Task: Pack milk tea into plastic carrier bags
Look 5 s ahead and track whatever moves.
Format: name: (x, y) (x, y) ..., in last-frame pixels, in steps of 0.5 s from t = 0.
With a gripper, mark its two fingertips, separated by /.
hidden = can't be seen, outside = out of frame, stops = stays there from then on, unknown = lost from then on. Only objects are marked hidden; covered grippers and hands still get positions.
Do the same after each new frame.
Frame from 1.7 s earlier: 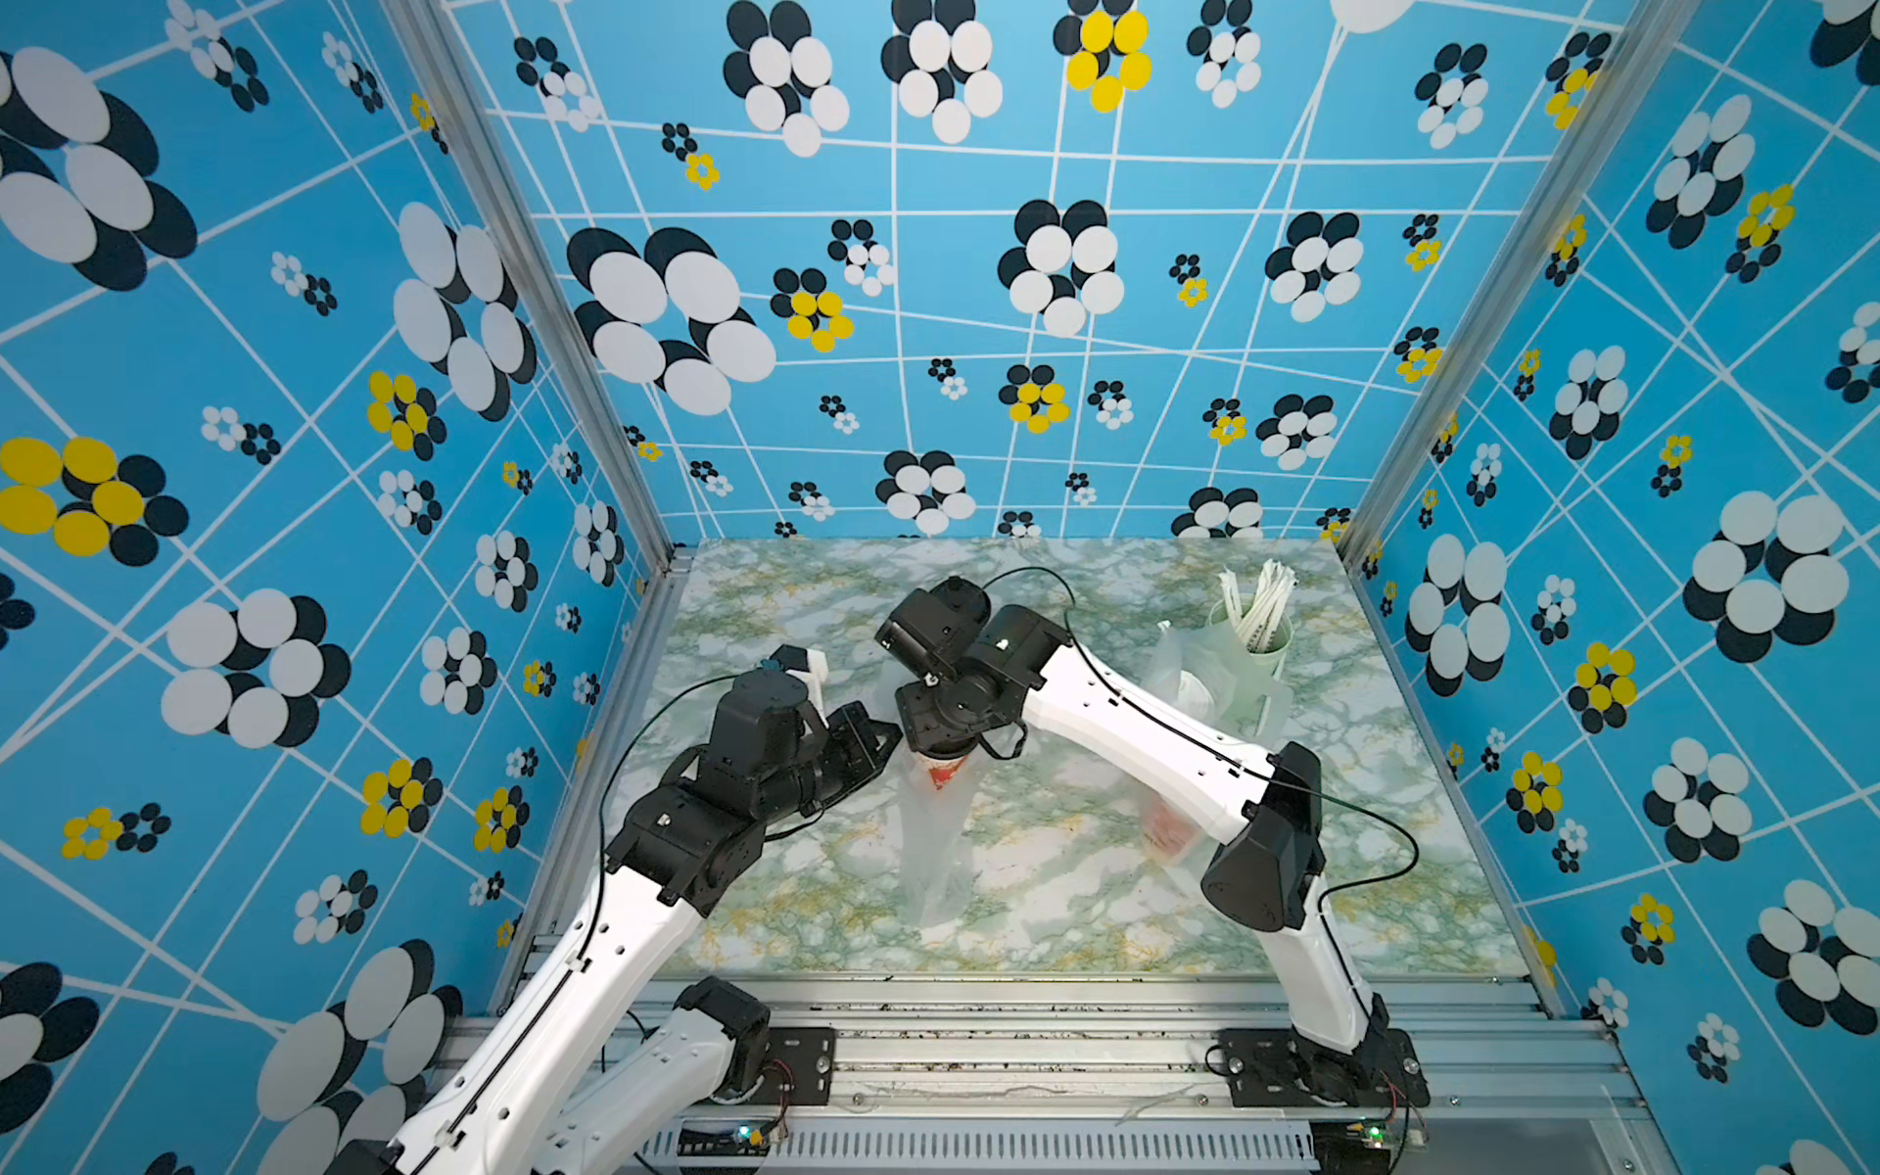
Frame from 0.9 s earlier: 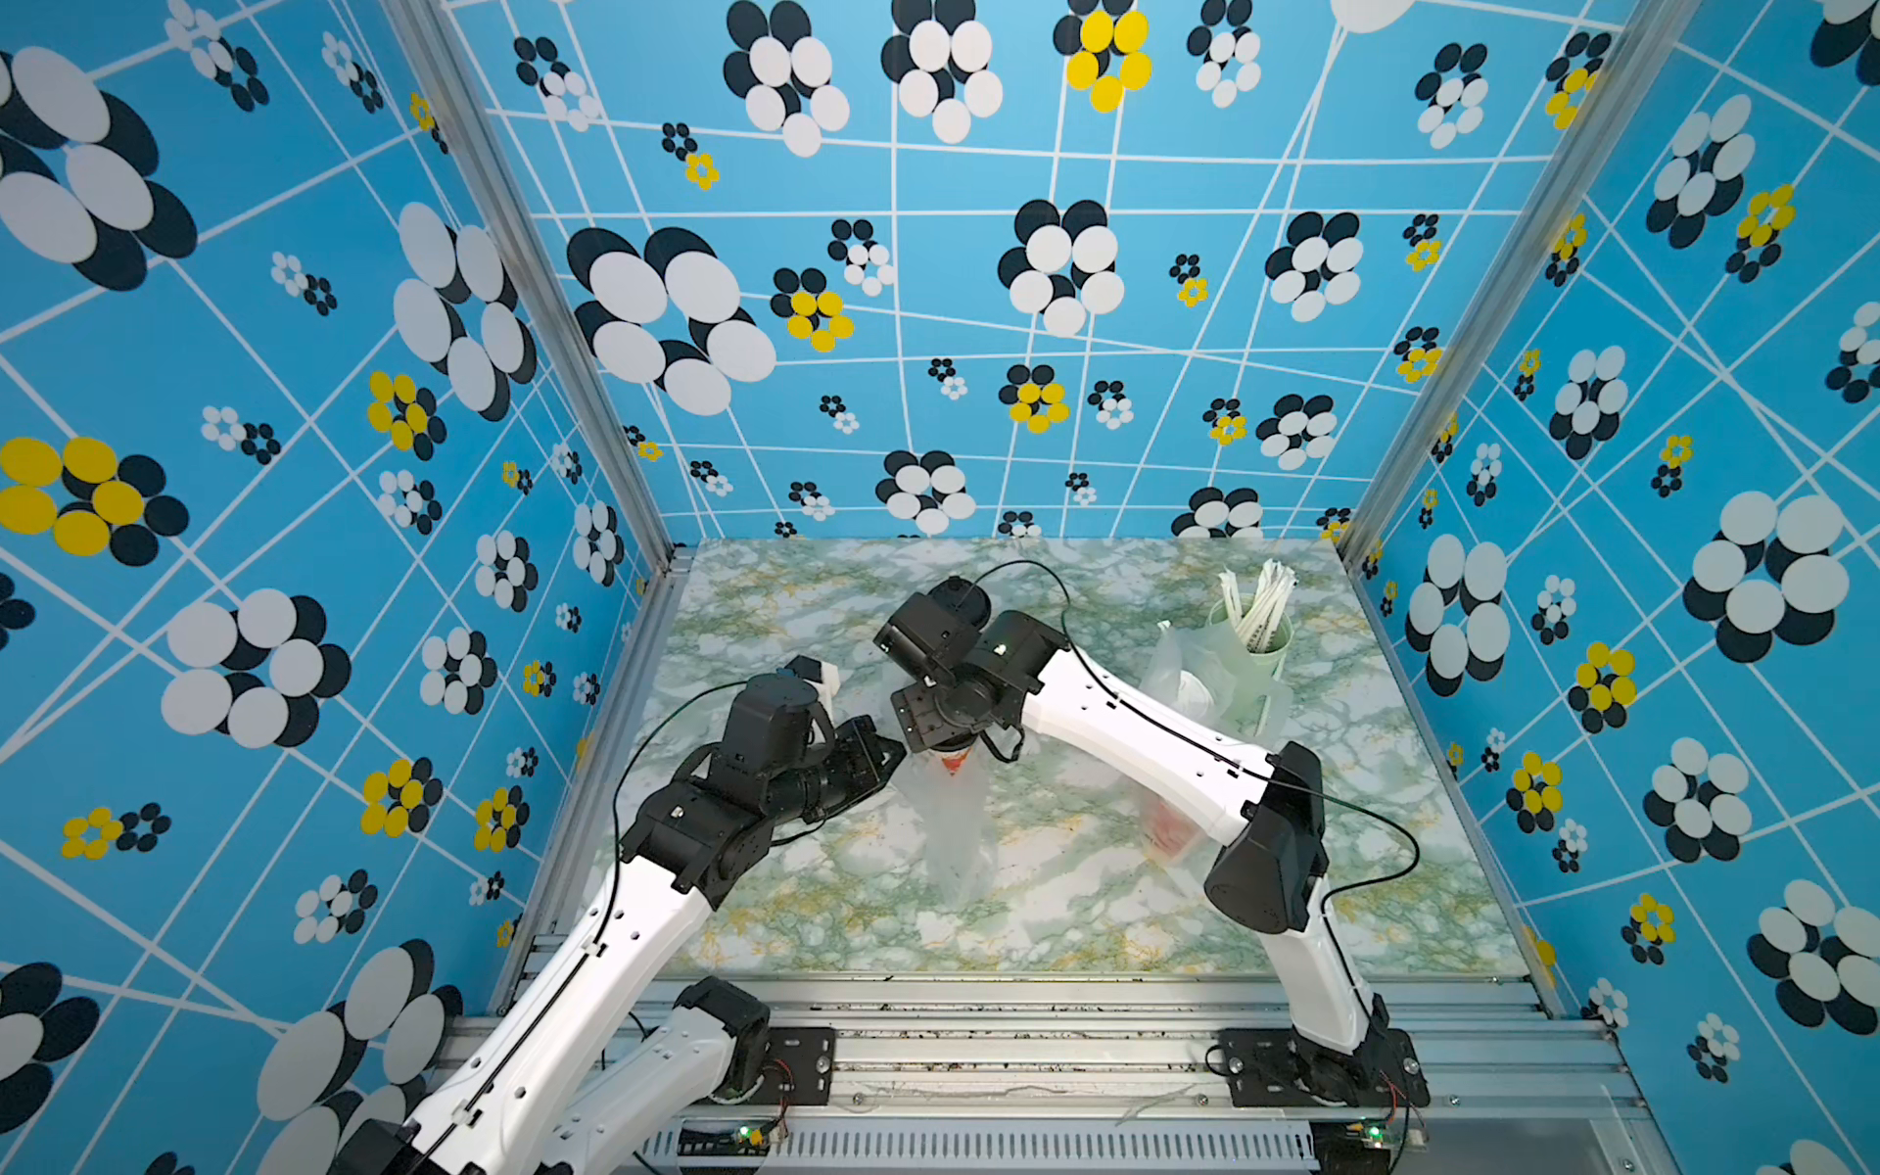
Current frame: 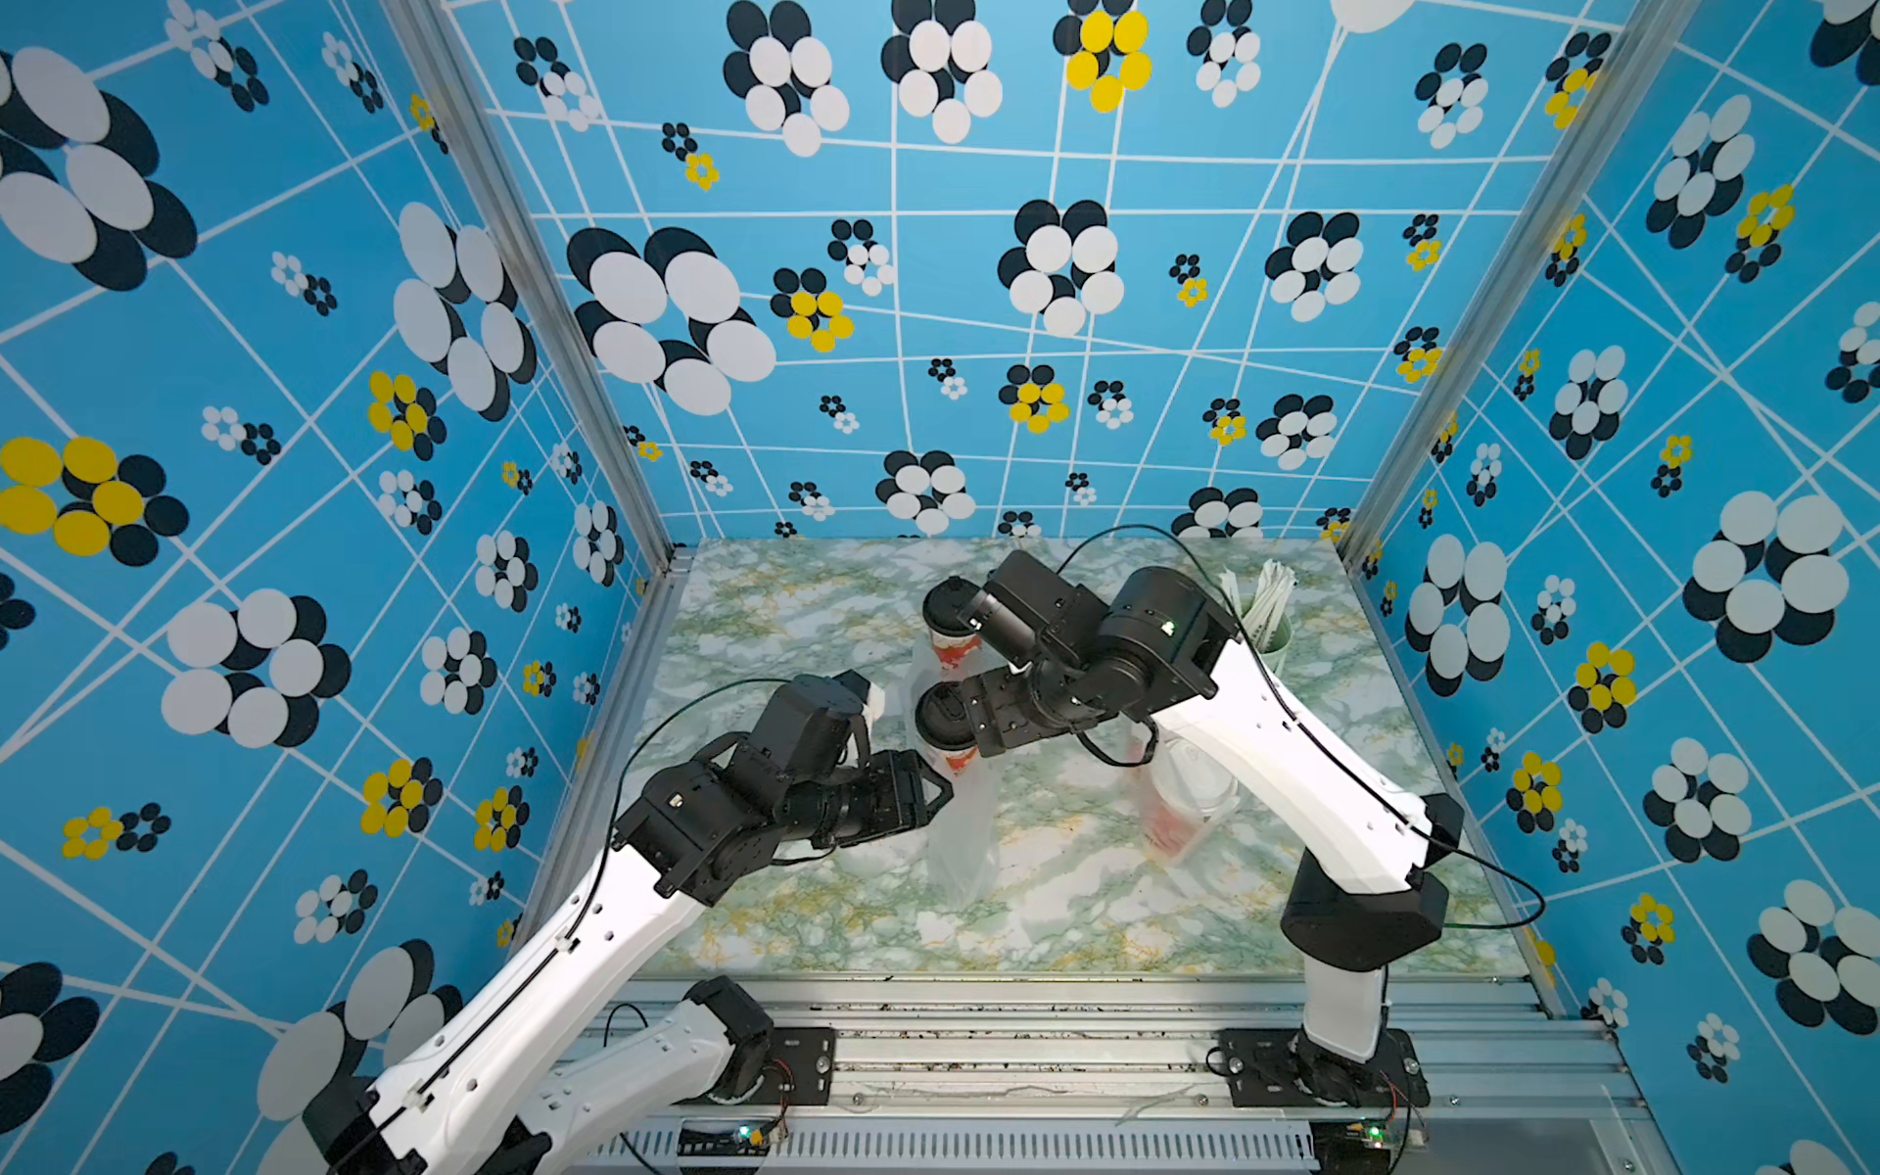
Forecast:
red cup with black lid: (955, 626) (955, 626) (955, 626) (955, 626) (955, 626) (955, 626) (955, 626) (955, 626) (958, 626) (969, 623) (1035, 625)
robot's left gripper: (911, 801)/(953, 787) (937, 815)/(960, 810) (908, 837)/(908, 837) (887, 845)/(909, 841) (881, 796)/(910, 788) (911, 775)/(911, 775) stops
robot's right gripper: (977, 724)/(1050, 701) (999, 800)/(1038, 788) (1045, 791)/(1046, 791) (1037, 799)/(1066, 789) (1035, 701)/(1081, 693) (961, 615)/(1019, 601) (929, 601)/(984, 585) (928, 597)/(982, 582) (932, 597)/(982, 583) (947, 596)/(992, 581) (1013, 588)/(1059, 576)

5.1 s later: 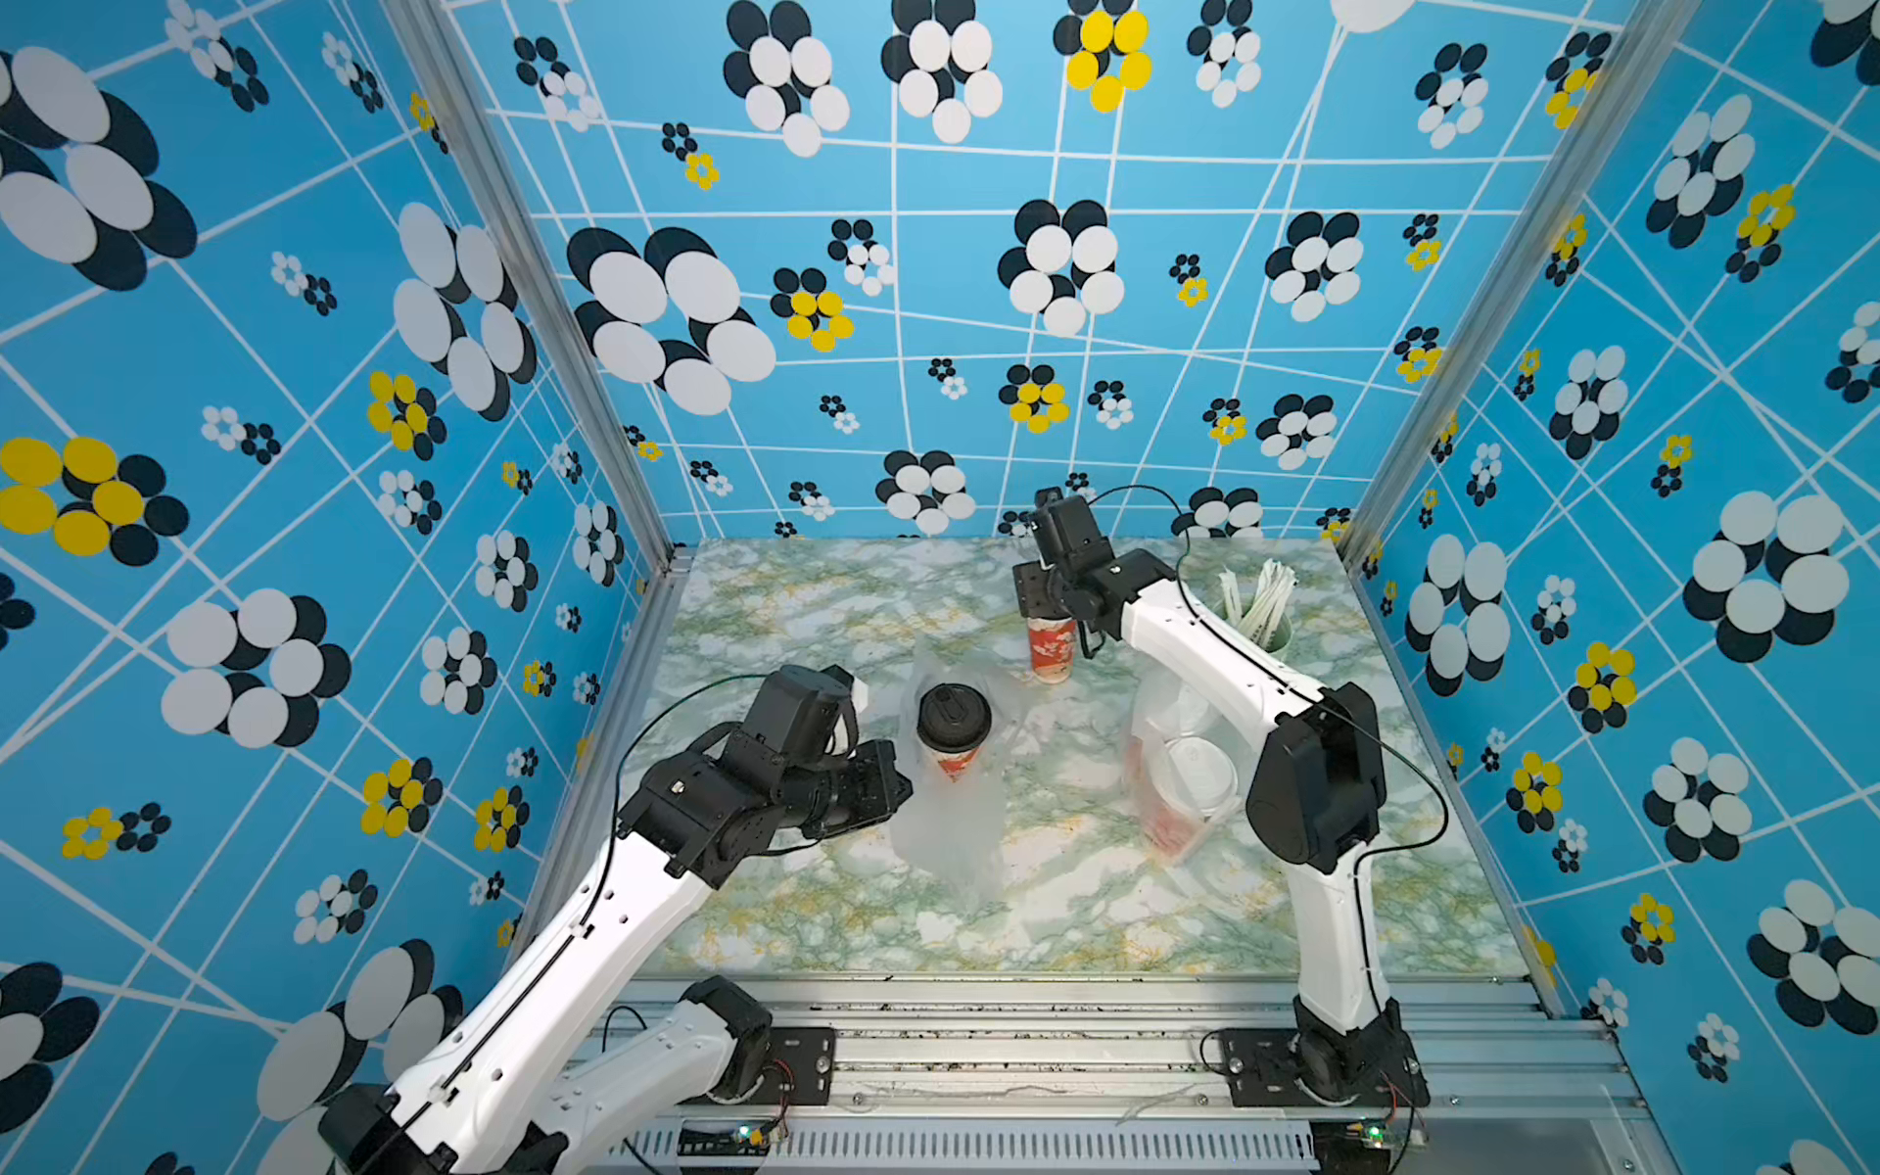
red cup with black lid: (1049, 626) (1054, 628) (1054, 631) (1056, 630) (1058, 629) (1062, 628) (1066, 623) (1048, 609) (1013, 655) (980, 731) (963, 785)
robot's right gripper: (1025, 583)/(1072, 573) (1027, 592)/(1081, 582) (1036, 595)/(1091, 586) (1040, 600)/(1096, 592) (1039, 599)/(1092, 592) (1042, 599)/(1090, 592) (1053, 584)/(1104, 577) (1051, 560)/(1111, 550) (1022, 618)/(1082, 602) (982, 696)/(1041, 673) (942, 742)/(999, 716)

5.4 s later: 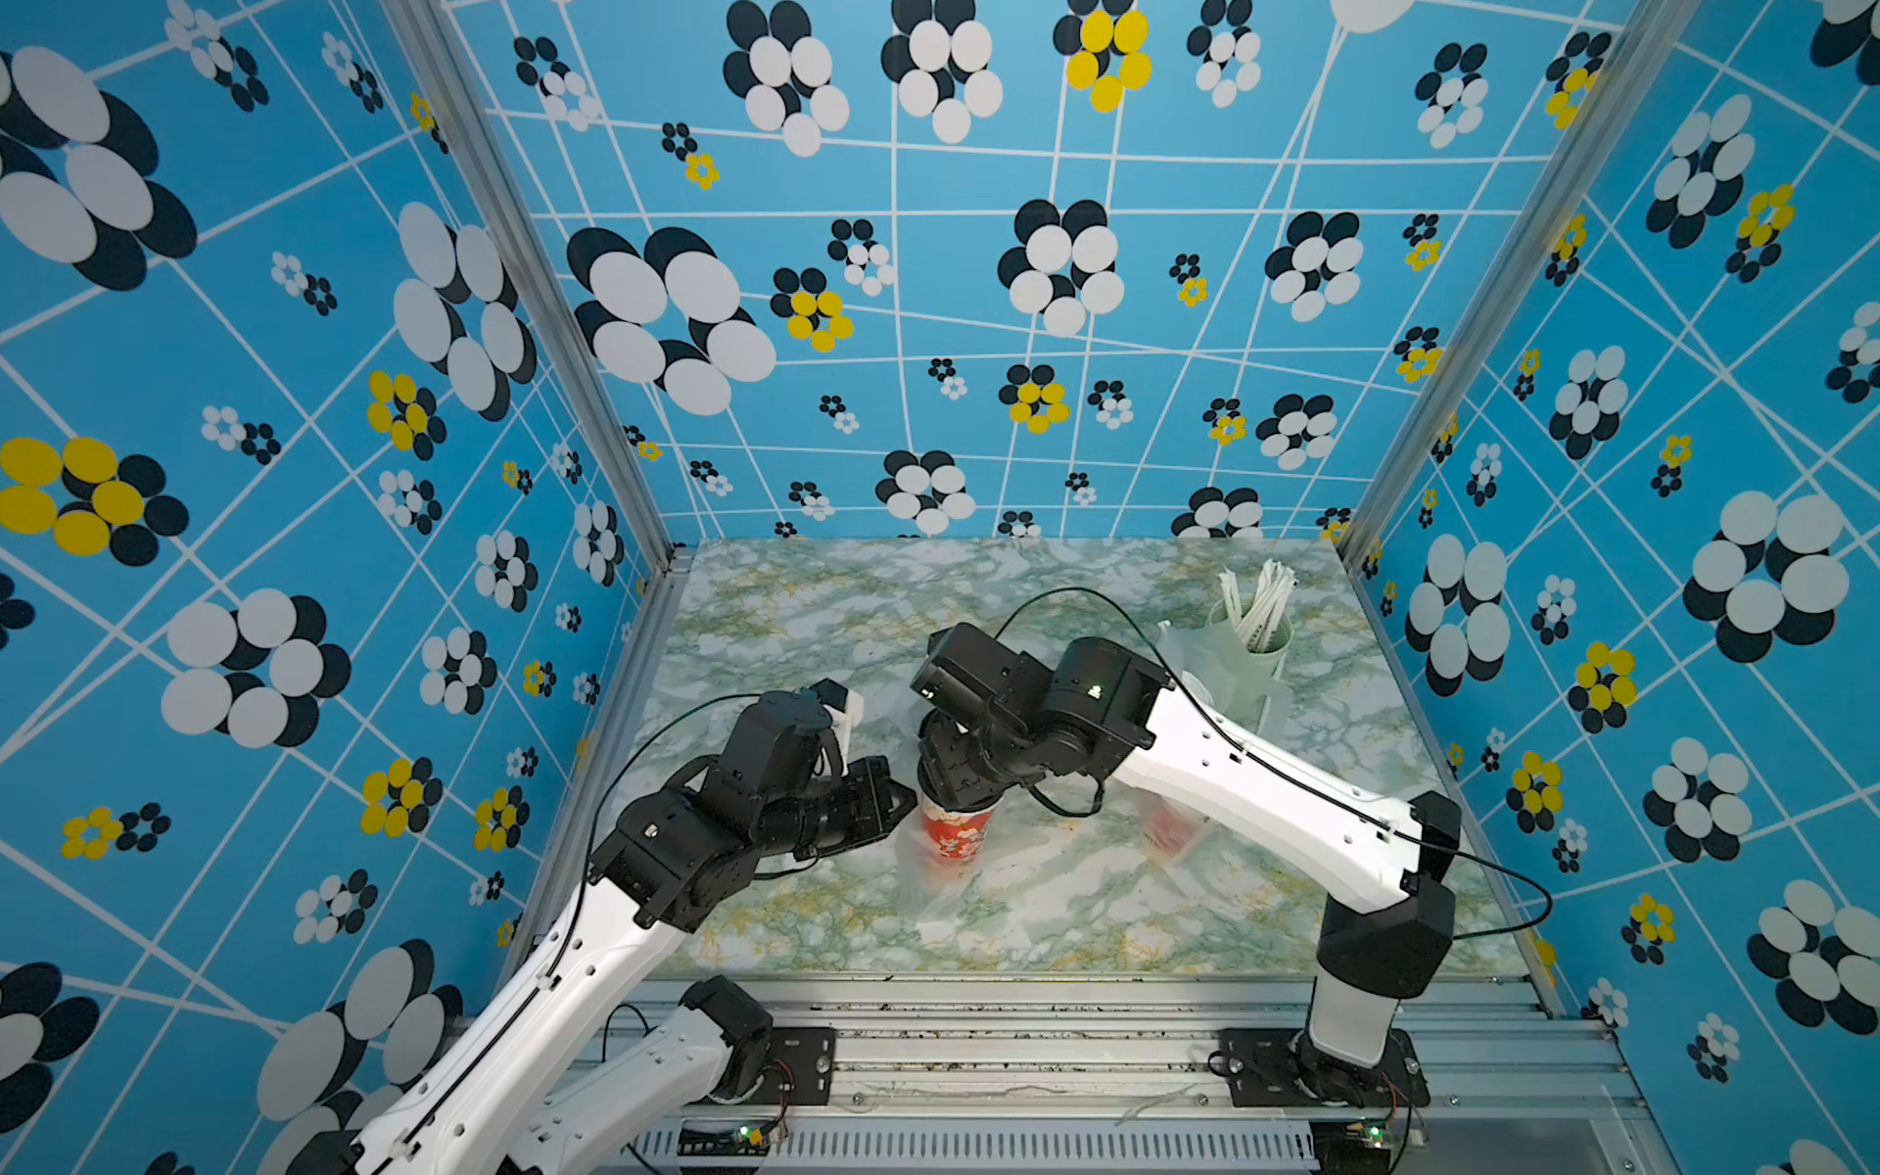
red cup with black lid: (955, 811) (981, 787) (952, 790) (962, 806) (981, 809) (983, 818) (974, 836) (970, 850) stops
robot's right gripper: (934, 778)/(988, 754) (962, 748)/(1020, 723) (939, 751)/(998, 729) (935, 787)/(992, 770) (975, 772)/(1033, 750) (944, 779)/(1002, 758) (945, 810)/(1001, 788) (948, 829)/(1001, 805) (939, 829)/(1007, 798) (998, 744)/(1065, 732) (968, 771)/(1032, 763)

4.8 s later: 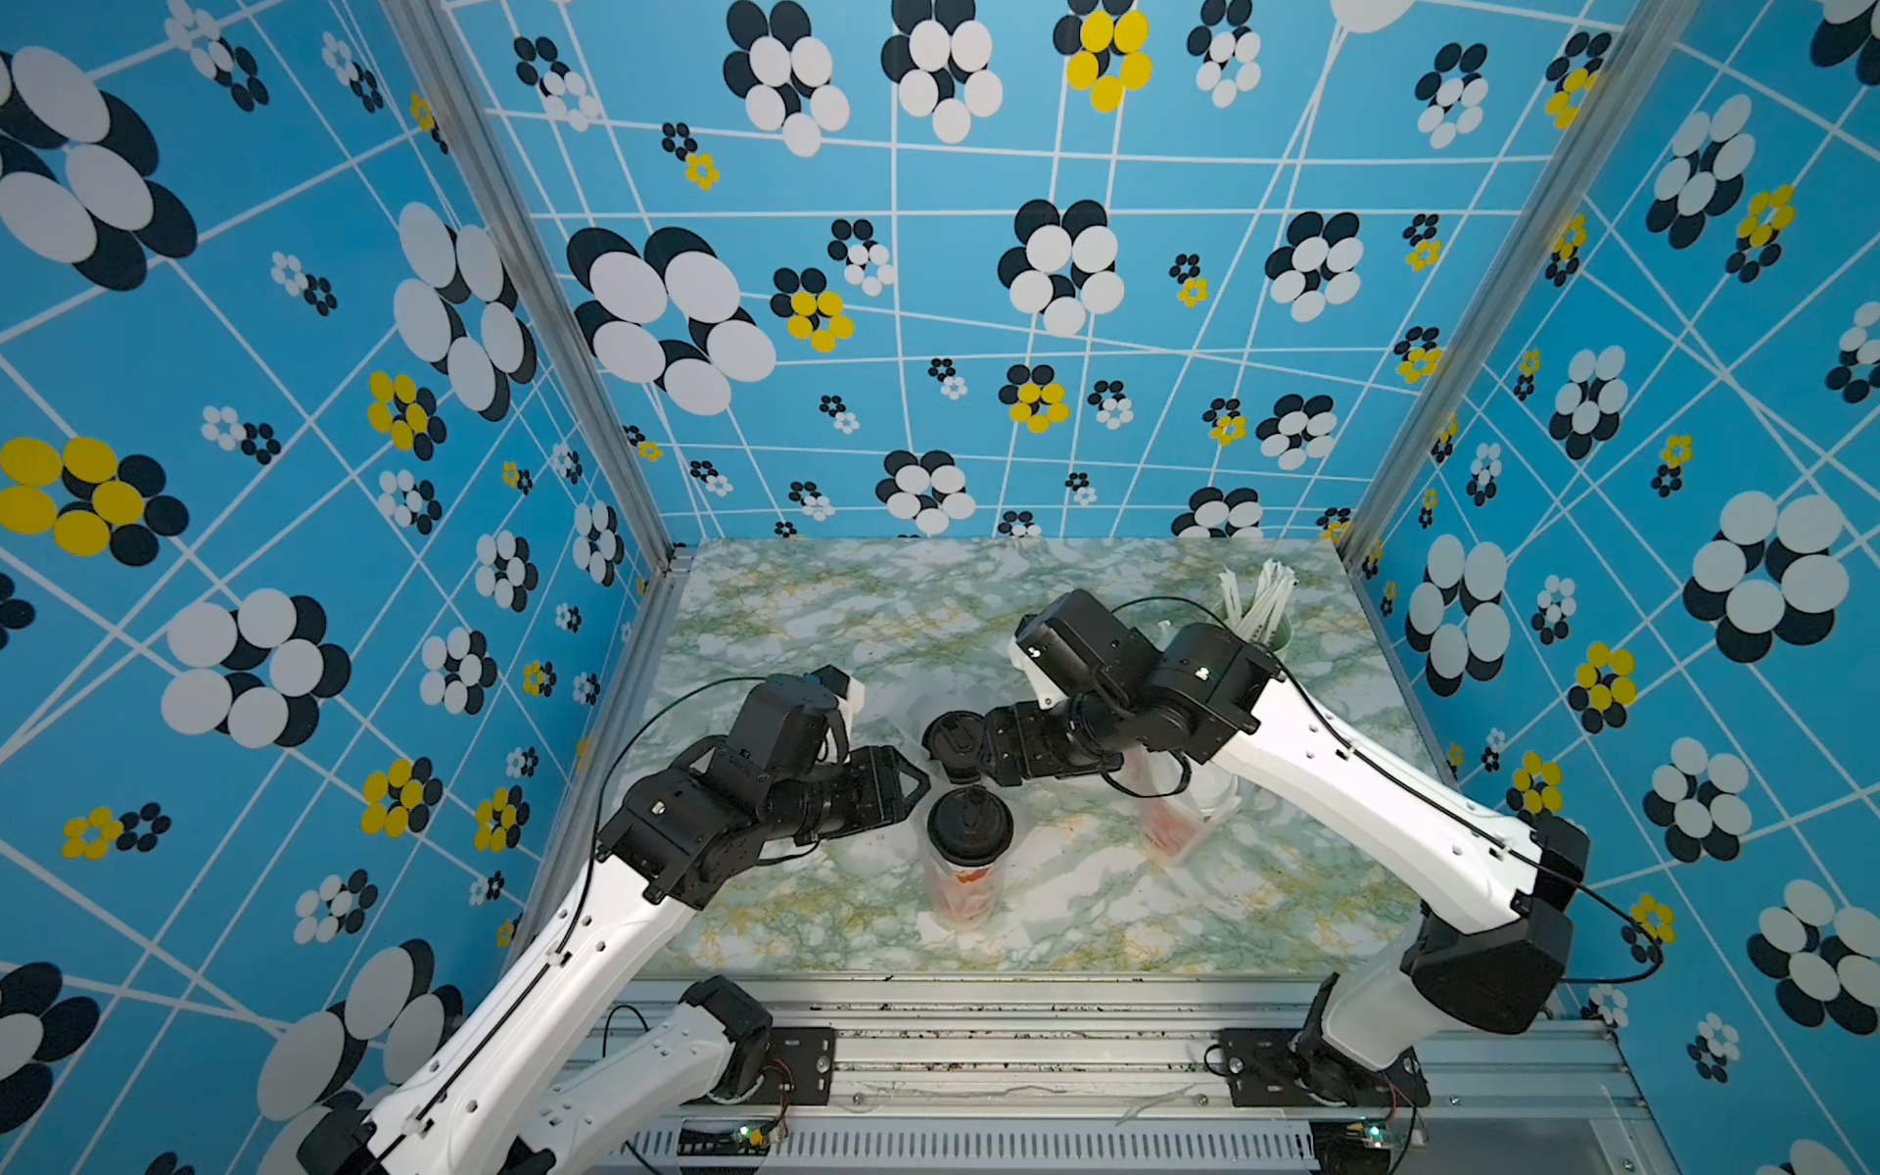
robot's left gripper: (894, 790)/(930, 779) (899, 779)/(936, 769) (922, 774)/(922, 774) (920, 758)/(920, 758) (918, 766)/(921, 766) (896, 788)/(930, 781) (925, 843)/(945, 842) (940, 845)/(940, 845) (944, 840)/(944, 840) (929, 827)/(930, 827) (903, 796)/(933, 792)
robot's right gripper: (981, 764)/(1045, 756) (1001, 775)/(1039, 767) (1025, 768)/(1026, 768) (1015, 738)/(1016, 738) (1020, 763)/(1021, 763) (991, 767)/(1034, 758) (974, 788)/(980, 785) (958, 847)/(958, 846) (957, 853)/(958, 853) (955, 853)/(955, 853) (938, 805)/(968, 795)

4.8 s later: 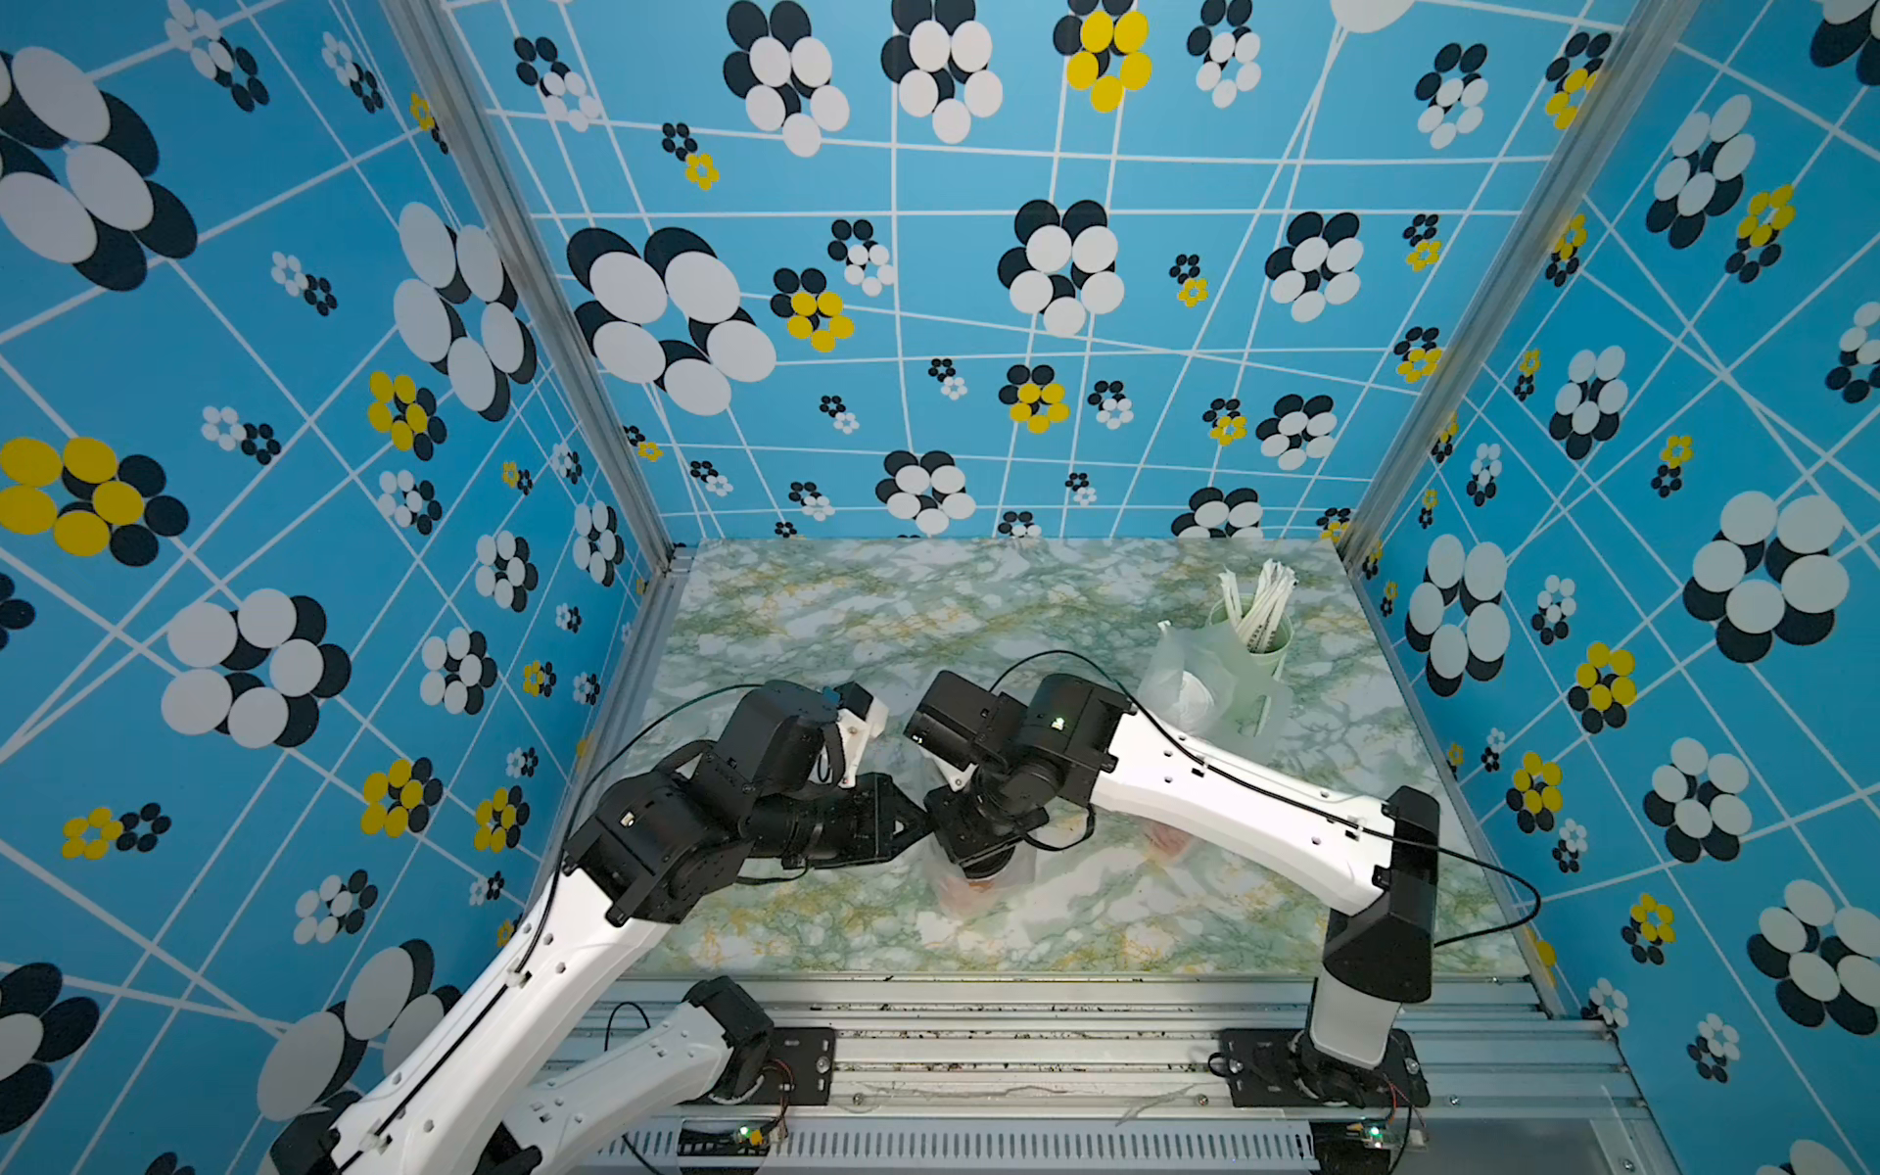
white wrapped straw: (1272, 620) (1272, 620) (1272, 620) (1272, 620) (1272, 620) (1272, 620) (1272, 623) (1306, 626) (1389, 626) (1161, 570) (967, 602)
robot's left gripper: (923, 824)/(934, 823) (890, 744)/(936, 741) (912, 686)/(948, 690) (924, 674)/(942, 675) (924, 675)/(942, 675) (925, 675)/(943, 675) (926, 674)/(944, 673) (926, 676)/(946, 674) (925, 681)/(948, 680) (940, 676)/(943, 676) (948, 664)/(948, 664)
robot's right gripper: (947, 849)/(962, 842) (983, 721)/(1015, 714) (1176, 586)/(1211, 590) (1305, 605)/(1334, 619) (1296, 627)/(1316, 639) (1284, 647)/(1302, 657) (1280, 667)/(1292, 671) (1299, 669)/(1300, 669) (1406, 578)/(1407, 578) (1160, 529)/(1161, 529) (961, 571)/(962, 570)

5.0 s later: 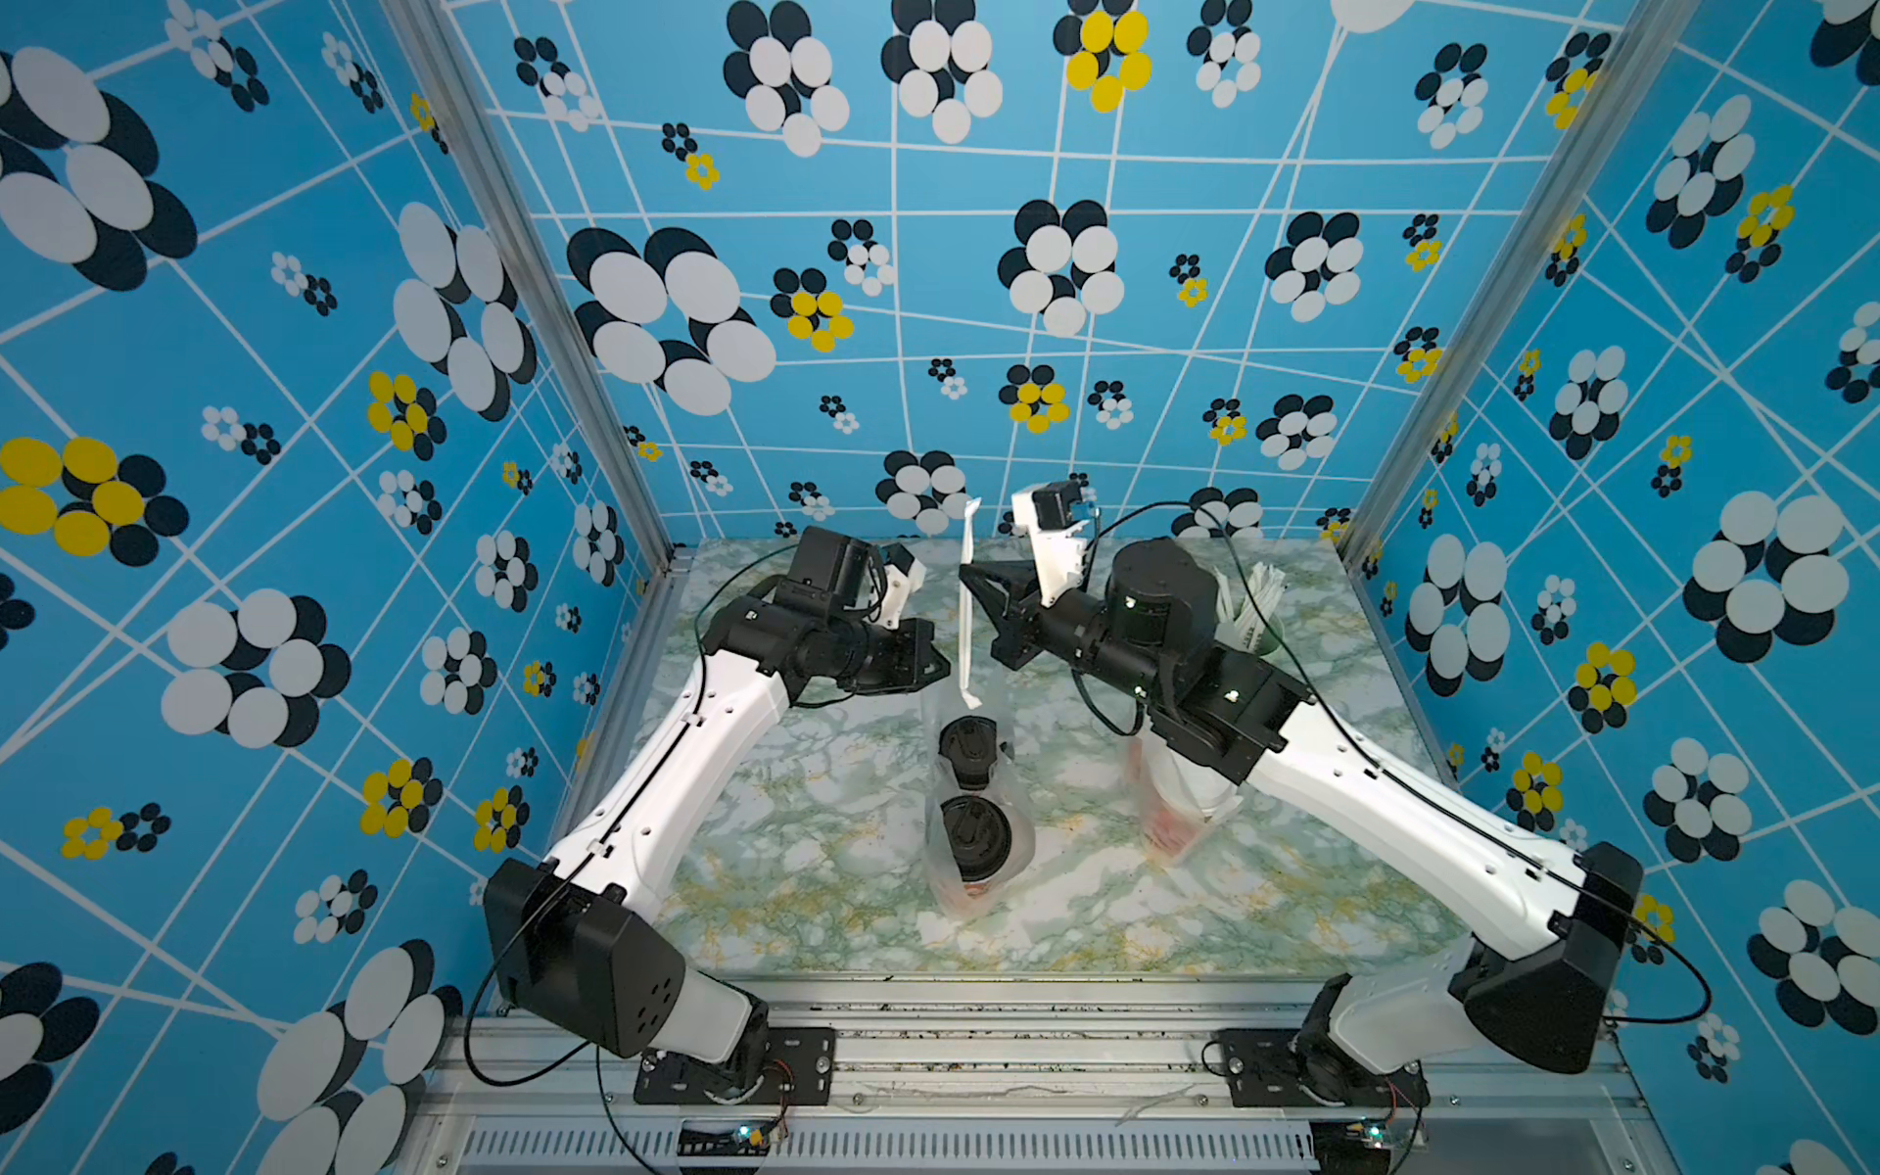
white wrapped straw: (967, 602) (957, 627) (964, 655) (976, 688) (983, 717) (984, 728) stops
robot's left gripper: (948, 664)/(948, 664) (951, 662)/(951, 662) (951, 662)/(951, 662) (950, 662)/(950, 662) (950, 663)/(950, 663) (950, 664)/(950, 664) (952, 665)/(952, 665) (931, 664)/(954, 660) (906, 683)/(935, 681) (901, 703)/(931, 699) (901, 704)/(931, 699)
robot's right gripper: (961, 570)/(962, 570) (945, 606)/(946, 605) (951, 619)/(951, 619) (961, 660)/(961, 660) (968, 664)/(997, 642) (970, 626)/(985, 617) (973, 668)/(973, 667) (1093, 544)/(1121, 536) (1274, 563)/(1292, 569) (1261, 602)/(1272, 610) (1266, 597)/(1267, 598)

